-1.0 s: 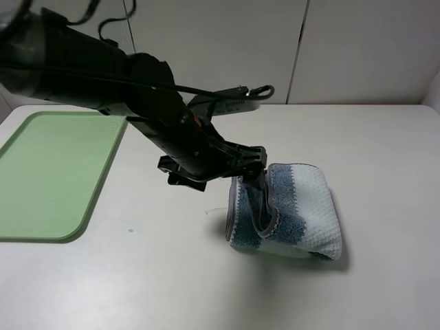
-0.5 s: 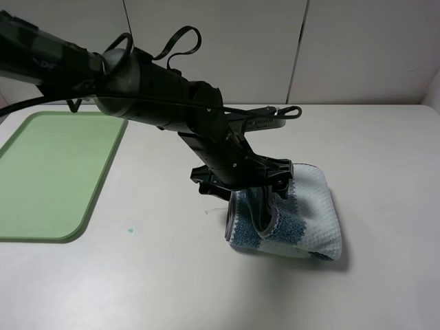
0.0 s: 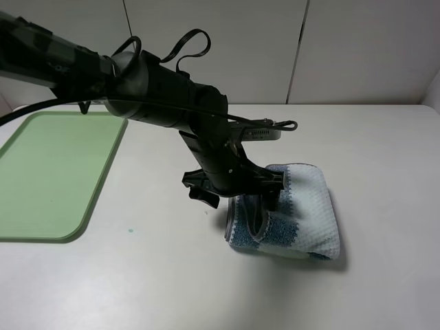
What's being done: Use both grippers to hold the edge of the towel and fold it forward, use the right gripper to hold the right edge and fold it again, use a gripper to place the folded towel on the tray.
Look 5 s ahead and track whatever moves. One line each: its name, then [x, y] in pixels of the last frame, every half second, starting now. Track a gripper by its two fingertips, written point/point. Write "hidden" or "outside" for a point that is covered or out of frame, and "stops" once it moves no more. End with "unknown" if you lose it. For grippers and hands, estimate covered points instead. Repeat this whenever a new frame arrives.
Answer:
folded blue and white towel: [283, 212] [285, 212] [286, 212] [285, 212] [275, 208] [257, 201] [232, 184] [189, 165] [139, 153] [92, 136] [69, 137]
black robot gripper: [216, 207]/[272, 209] [222, 210]/[275, 211] [230, 213]/[273, 213] [240, 214]/[264, 215] [239, 205]/[252, 206] [227, 187]/[240, 189] [207, 166]/[220, 168] [165, 148]/[179, 150] [113, 138]/[129, 140] [63, 125]/[80, 127] [39, 130]/[55, 131]

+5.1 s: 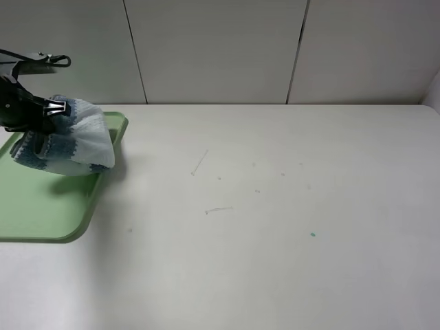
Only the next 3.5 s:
folded blue and white towel: [66, 138] [65, 141] [62, 148] stops
black robot gripper: [35, 132]/[52, 133] [31, 138]/[49, 137] [7, 139]/[57, 135] [1, 135]/[29, 129] outside outside outside outside

